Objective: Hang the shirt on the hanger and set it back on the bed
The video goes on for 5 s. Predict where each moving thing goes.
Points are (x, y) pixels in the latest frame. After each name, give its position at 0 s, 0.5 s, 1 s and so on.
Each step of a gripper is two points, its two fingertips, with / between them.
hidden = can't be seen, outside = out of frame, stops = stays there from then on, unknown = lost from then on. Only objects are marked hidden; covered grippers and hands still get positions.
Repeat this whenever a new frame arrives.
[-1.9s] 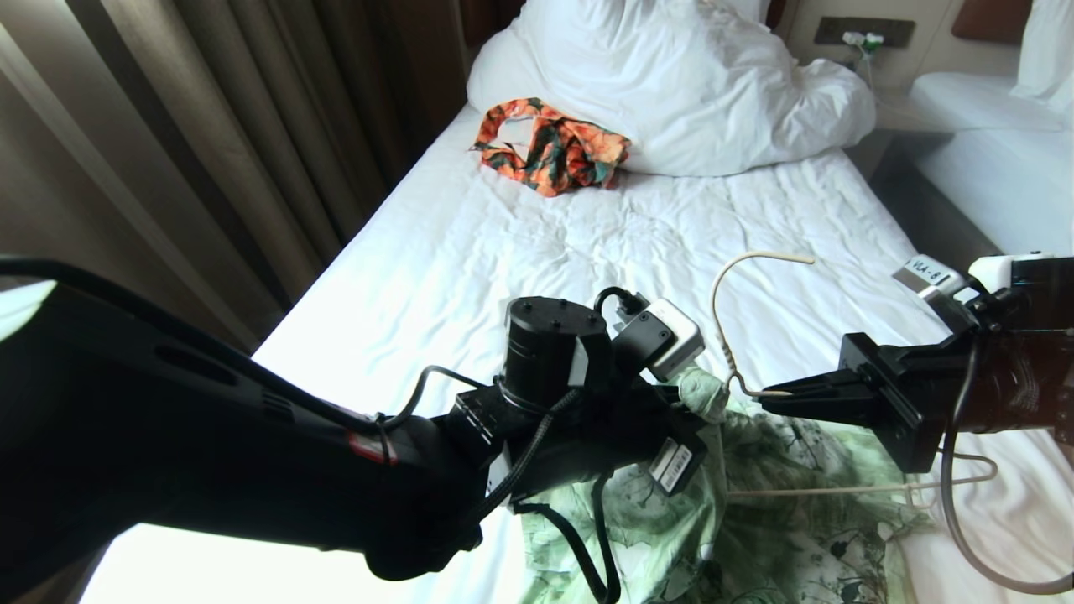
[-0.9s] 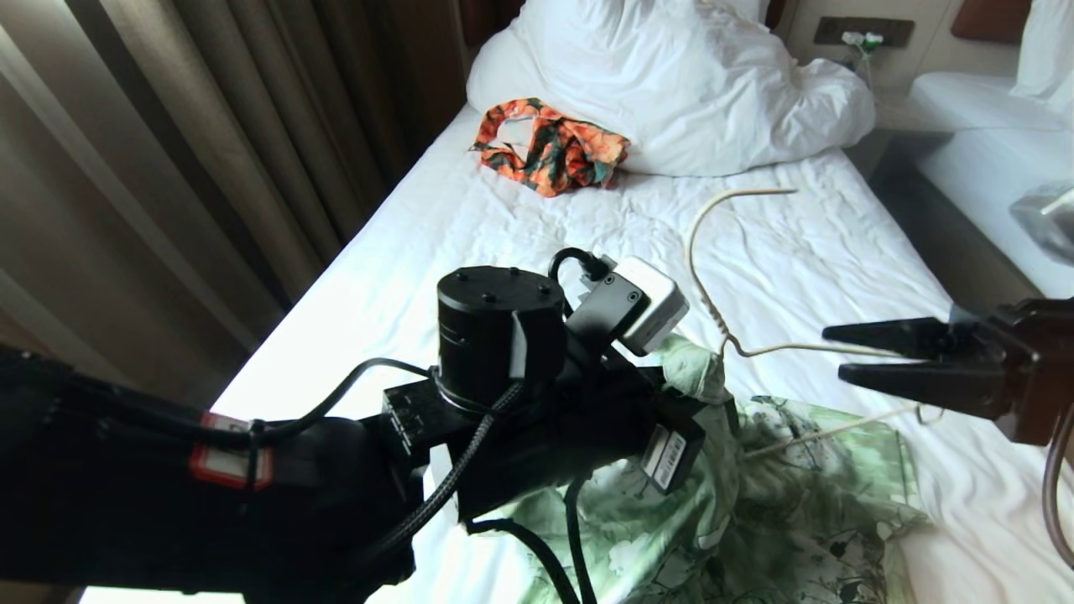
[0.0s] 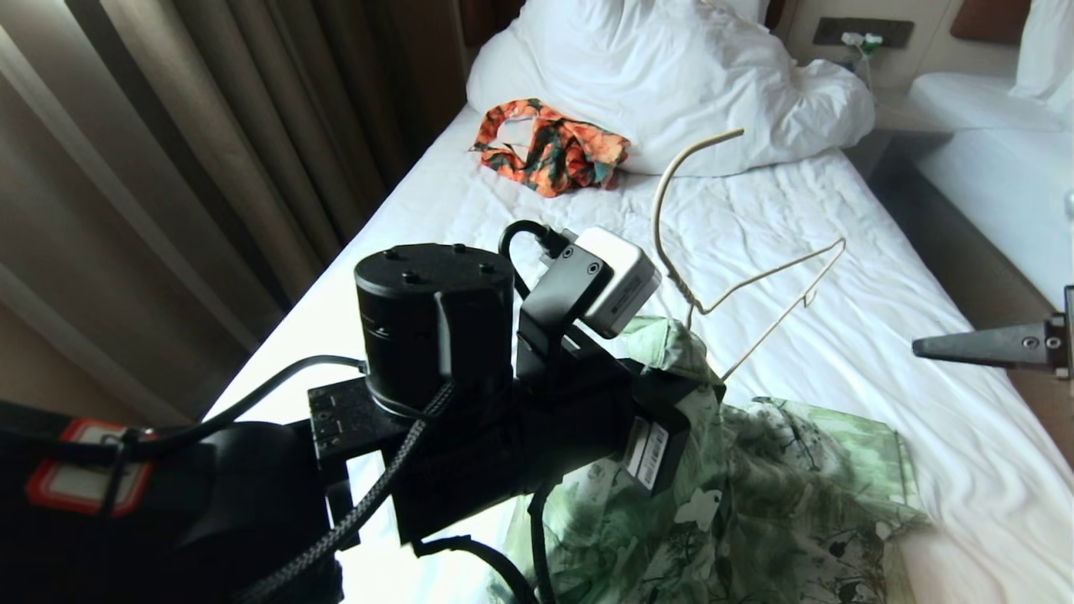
green patterned shirt: (713, 490) (706, 486) (698, 482) (692, 478) (691, 478) (690, 480) (688, 483) (700, 491) (726, 498) (750, 491) (765, 487)
cream wire hanger: (701, 332) (688, 318) (670, 304) (659, 296) (658, 295) (650, 301) (642, 307) (653, 347) (672, 409) (679, 445) (705, 464)
robot's left gripper: (691, 365)/(697, 369) (684, 352)/(690, 356) (670, 342)/(676, 346) (658, 334)/(664, 337) (657, 333)/(663, 336) (657, 334)/(663, 337) (650, 334)/(656, 337) (649, 369)/(655, 372) (665, 439)/(670, 443) (663, 477)/(670, 482) (689, 527)/(696, 533)
robot's right gripper: (902, 342)/(902, 343) (840, 406)/(841, 406) (753, 385)/(772, 406) (695, 373)/(727, 420) (677, 364)/(713, 420) (675, 372)/(688, 397) (692, 382)/(692, 383) (733, 340)/(734, 341) (750, 314)/(751, 315) (760, 296)/(760, 297) (758, 283)/(758, 284)

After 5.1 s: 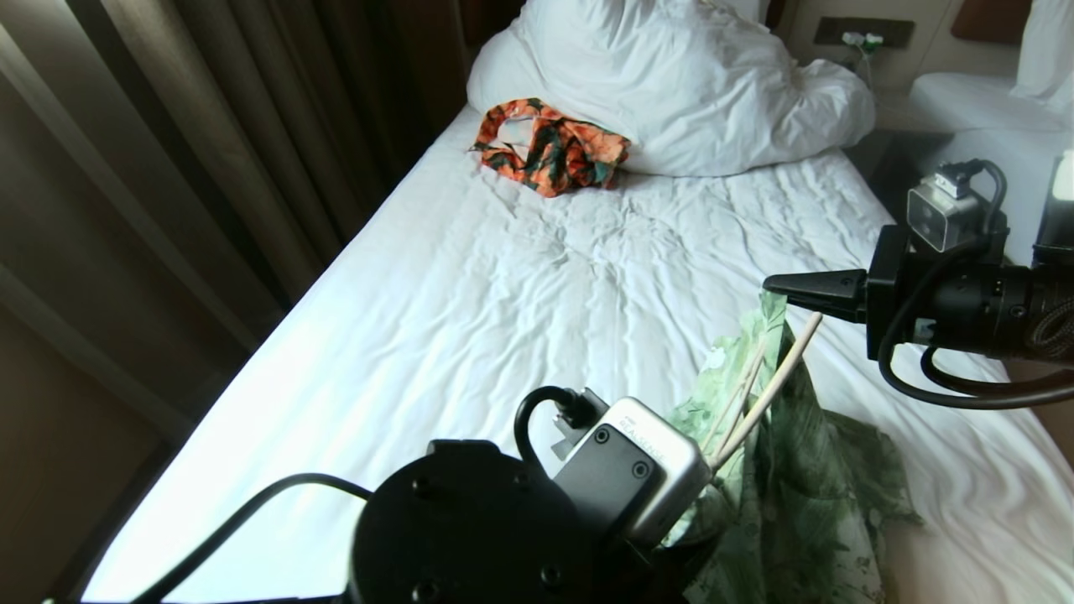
green patterned shirt: (769, 487) (787, 491) (795, 484) (780, 478) (799, 479) (812, 467) (823, 454) (815, 448) (812, 456) (797, 529) (789, 530)
cream wire hanger: (713, 468) (779, 460) (754, 439) (725, 440) (767, 506) (821, 526) (847, 511) (845, 494) (856, 487) (870, 518) (834, 483)
robot's left gripper: (697, 523)/(704, 530) (743, 532)/(750, 538) (742, 503)/(750, 509) (702, 499)/(709, 505) outside outside outside outside outside outside (817, 579)/(827, 586)
robot's right gripper: (755, 280)/(755, 281) (789, 276)/(789, 277) (861, 272)/(861, 273) (871, 277)/(871, 278) (868, 271)/(868, 272) (868, 255)/(868, 256) (846, 244)/(846, 244) (860, 245)/(860, 246) (856, 254)/(856, 255) (862, 259)/(862, 259) (856, 343)/(857, 343)

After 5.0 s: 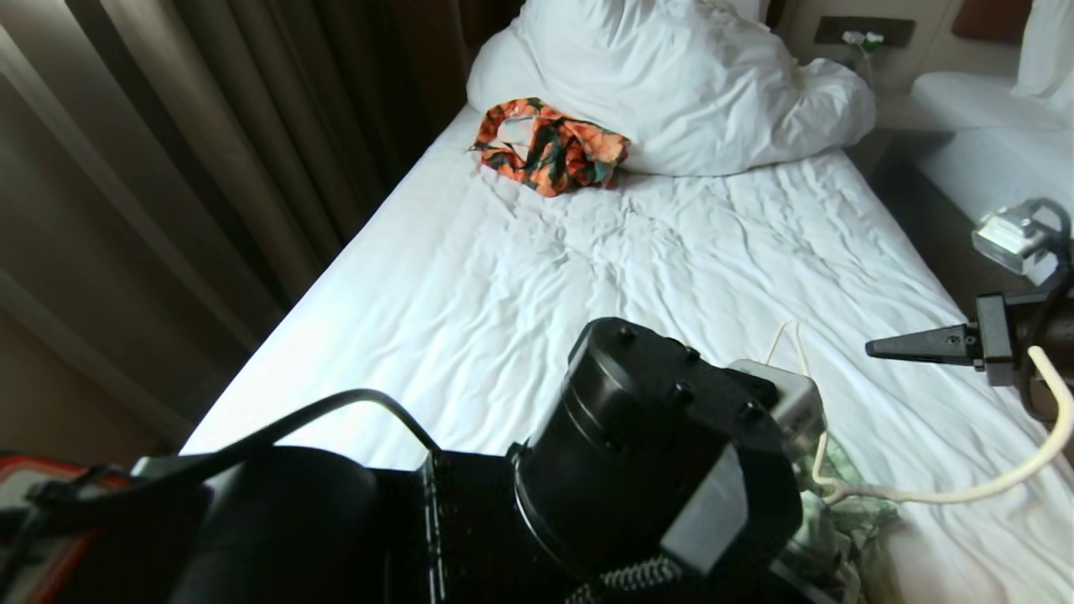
green patterned shirt: (789, 530) (771, 524) (764, 525) (753, 525) (748, 524) (742, 524) (738, 523) stops
cream wire hanger: (834, 483) (783, 445) (768, 434) (748, 426) (741, 417) (734, 408) (730, 398) (728, 385) (728, 375) stops
robot's left gripper: (817, 579)/(827, 586) (780, 541)/(789, 547) (760, 544)/(770, 551) (744, 547)/(754, 554) (733, 542)/(742, 549) (726, 538)/(736, 546) (727, 524)/(737, 532) (724, 514)/(733, 522) (724, 506)/(734, 513) stops
robot's right gripper: (856, 343)/(857, 343) (810, 397)/(811, 397) (781, 436)/(781, 436) (737, 454)/(740, 453) (717, 460)/(734, 449) (684, 467)/(707, 456) (719, 473)/(733, 476) (701, 449)/(713, 462) (679, 442)/(691, 464) (678, 422)/(687, 452) (676, 425)/(681, 448)

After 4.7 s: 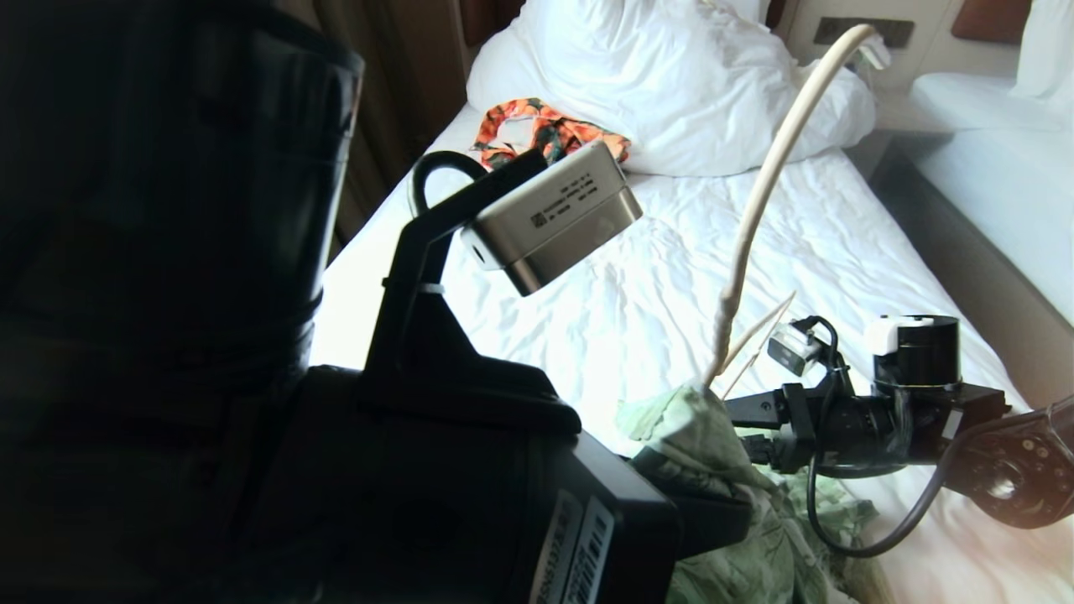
green patterned shirt: (738, 515) (737, 514) (735, 513) (737, 513) (738, 512) (747, 503) (751, 496) (746, 490) (755, 485) (757, 468) (758, 455)
cream wire hanger: (728, 369) (727, 367) (725, 364) (719, 400) (712, 441) (737, 500) (765, 518) (760, 472) (828, 549) (816, 532) (789, 499)
robot's left gripper: (725, 504)/(735, 511) (720, 501)/(730, 508) (726, 502)/(736, 509) (729, 527)/(739, 536) (710, 571)/(720, 579) outside outside outside outside outside outside
robot's right gripper: (678, 417)/(685, 449) (676, 428)/(680, 446) (686, 440)/(686, 441) (715, 409)/(715, 410) (728, 391)/(728, 392) (738, 369)/(738, 369) (751, 345)/(751, 346) (737, 346)/(737, 347) (734, 333)/(734, 334) (761, 302)/(760, 303) (781, 253)/(780, 255)

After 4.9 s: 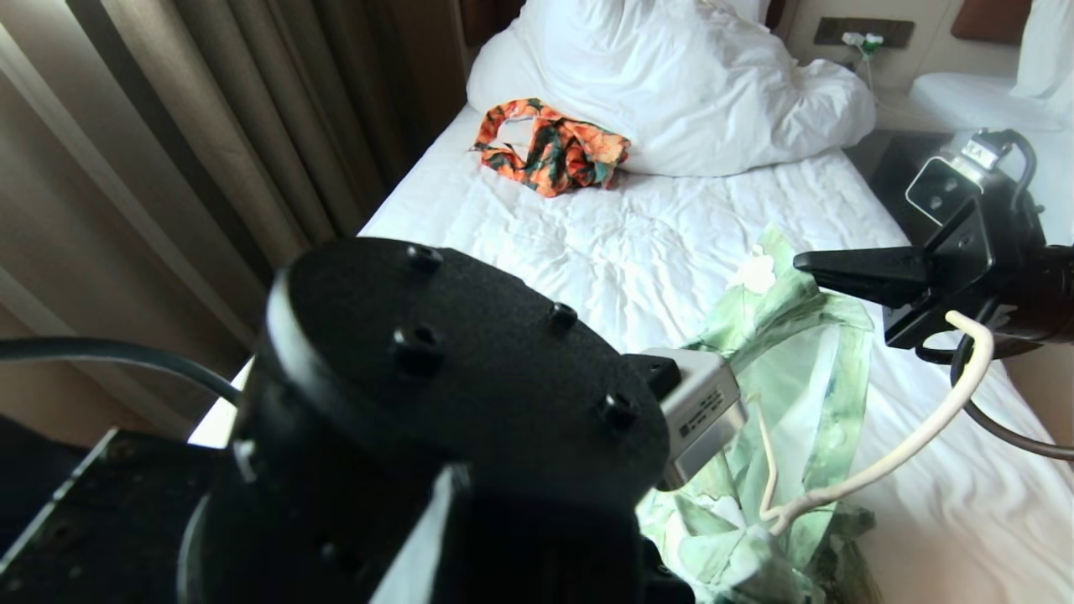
green patterned shirt: (759, 450) (756, 487) (753, 500) (750, 500) (747, 500) (747, 500) (747, 496) (753, 488) (765, 471) (774, 463) (781, 459)
cream wire hanger: (789, 503) (791, 468) (788, 458) (782, 462) (775, 465) (775, 465) (775, 463) (778, 474) (811, 488) (807, 458) (786, 413)
robot's left gripper: outside (795, 569)/(806, 575) (793, 575)/(804, 581) (787, 585)/(798, 591) (783, 584)/(794, 591) (783, 584)/(794, 590) (783, 581)/(794, 588) (779, 590)/(790, 597) (803, 601)/outside (826, 531)/(835, 536) (793, 453)/(800, 455)
robot's right gripper: (781, 260)/(780, 261) (795, 208)/(794, 210) (799, 234)/(799, 235) (751, 288)/(754, 322) (726, 315)/(740, 364) (715, 329)/(735, 383) (710, 349)/(721, 375) (730, 343)/(731, 344) (741, 296)/(741, 298) (780, 274)/(780, 276) (824, 267)/(823, 268)

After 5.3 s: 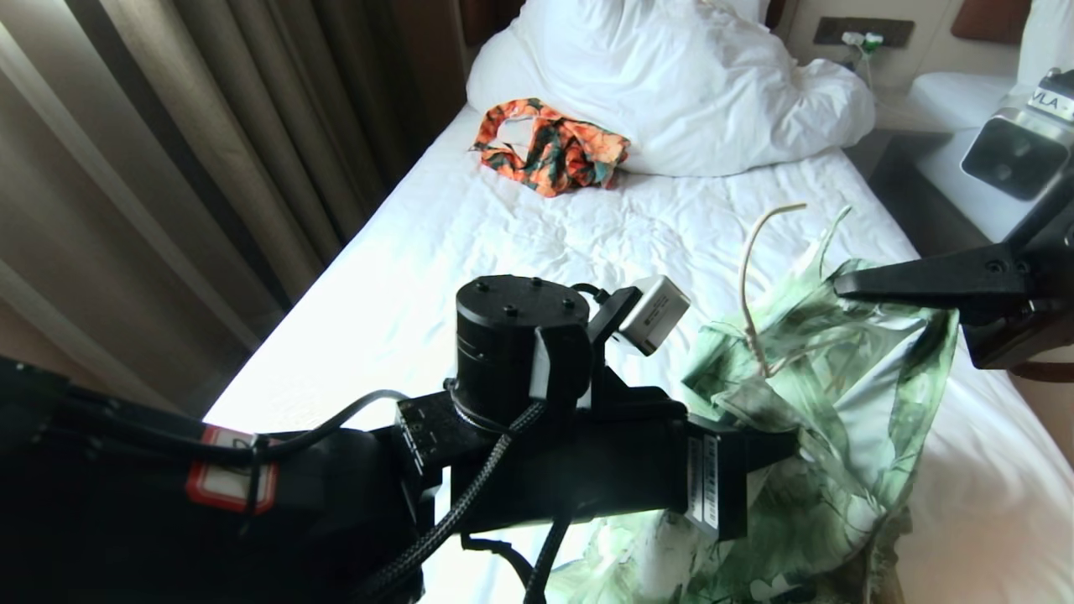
green patterned shirt: (785, 456) (796, 459) (787, 442) (797, 414) (792, 426) (779, 436) (780, 434) (782, 428) (779, 430) (769, 433) (760, 439)
cream wire hanger: (772, 383) (774, 367) (774, 325) (777, 283) (775, 302) (777, 318) (781, 315) (787, 307) stops
robot's left gripper: (778, 437)/(784, 440) (777, 411)/(783, 413) (793, 381)/(801, 383) (802, 359)/(811, 360) (797, 368)/(805, 370) (793, 383)/(802, 384) (797, 383)/(805, 385) (806, 371)/(814, 373) (805, 372)/(813, 373) (800, 372)/(809, 374) (789, 369)/(798, 371)
robot's right gripper: (826, 283)/(825, 285) (830, 339)/(828, 340) (881, 347)/(853, 364) (1070, 220)/(910, 328) (970, 207)/(968, 209) (834, 207)/(836, 206) (812, 189)/(815, 176) (731, 223)/(769, 182) (711, 266)/(760, 192) (662, 245)/(701, 198) (667, 231)/(671, 225)

